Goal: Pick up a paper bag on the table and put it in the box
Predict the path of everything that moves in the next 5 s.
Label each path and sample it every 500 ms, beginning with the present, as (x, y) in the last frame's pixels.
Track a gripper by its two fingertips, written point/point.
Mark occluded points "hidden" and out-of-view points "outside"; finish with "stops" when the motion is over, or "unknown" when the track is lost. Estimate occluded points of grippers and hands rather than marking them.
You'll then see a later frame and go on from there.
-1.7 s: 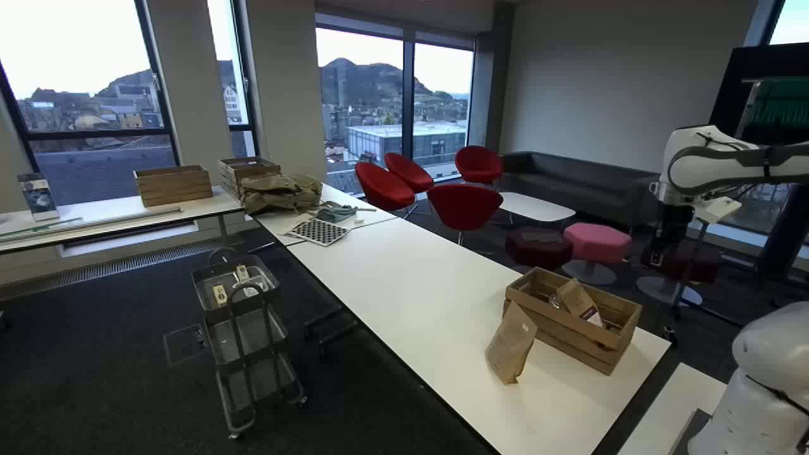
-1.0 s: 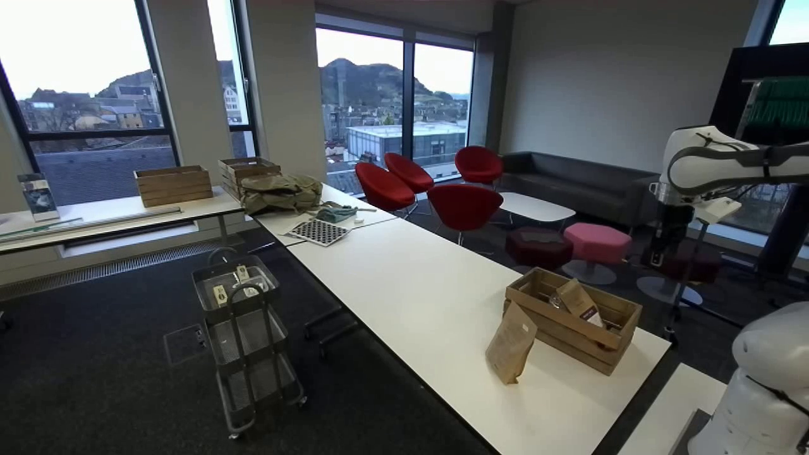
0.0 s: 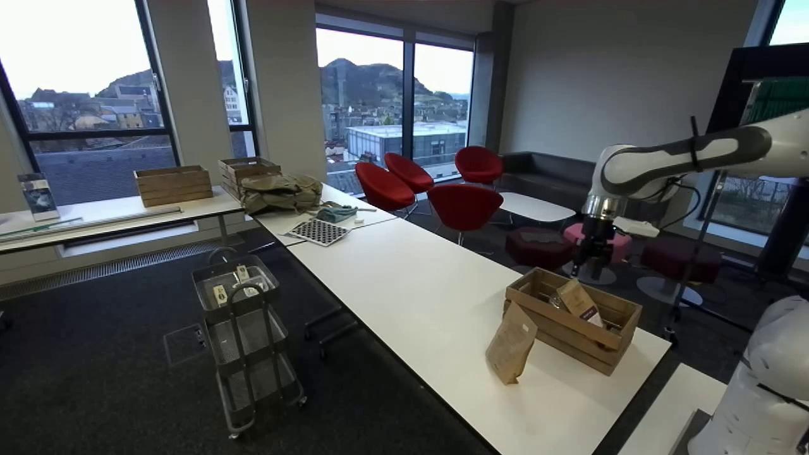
plain brown paper bag: (511, 343) (511, 343) (511, 343) (511, 343) (511, 343) (511, 343) (511, 343) (511, 343) (511, 342) (516, 337) (519, 325)
gripper: (596, 279)/(577, 279) (580, 283)/(561, 282) (564, 285)/(550, 279) (555, 300)/(541, 296) (545, 309)/(525, 304) (536, 308)/(515, 304) (535, 311)/(513, 308) (535, 319)/(514, 316) (528, 319)/(521, 318) (524, 313)/(524, 313) (522, 303)/(522, 303)

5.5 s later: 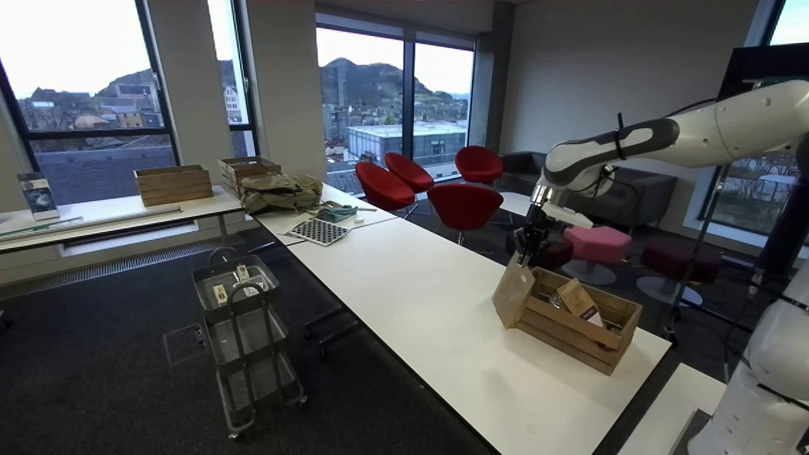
plain brown paper bag: (513, 292) (517, 262) (520, 238) (525, 248) (529, 258) (535, 266) (543, 269) (542, 273) (531, 279) (532, 283) (536, 287)
gripper: (521, 266)/(521, 266) (525, 228)/(525, 228) (535, 203)/(535, 202) (549, 205)/(549, 205) (545, 220)/(545, 220) (544, 236)/(544, 236) (556, 239)/(556, 238) (552, 242)/(552, 242) (533, 247)/(533, 246) (527, 255)/(527, 254) (532, 261)/(532, 261)

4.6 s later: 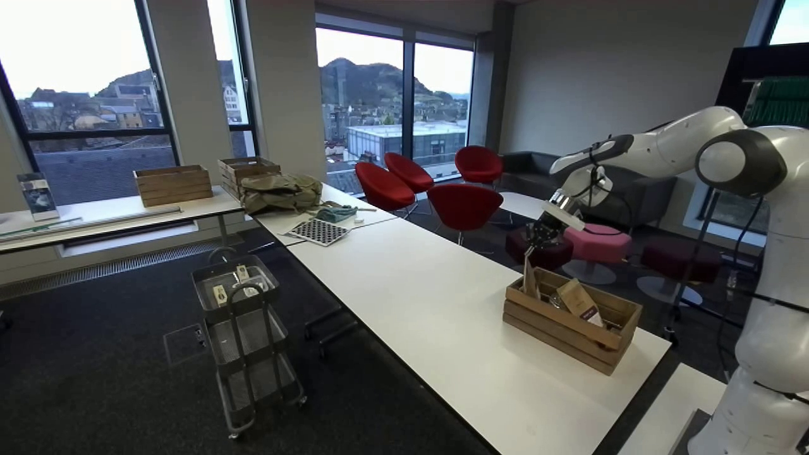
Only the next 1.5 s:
plain brown paper bag: (532, 284) (537, 288) (543, 292) (546, 294)
gripper: (527, 256)/(527, 256) (535, 264)/(535, 264) (561, 281)/(561, 281) (579, 267)/(567, 267)

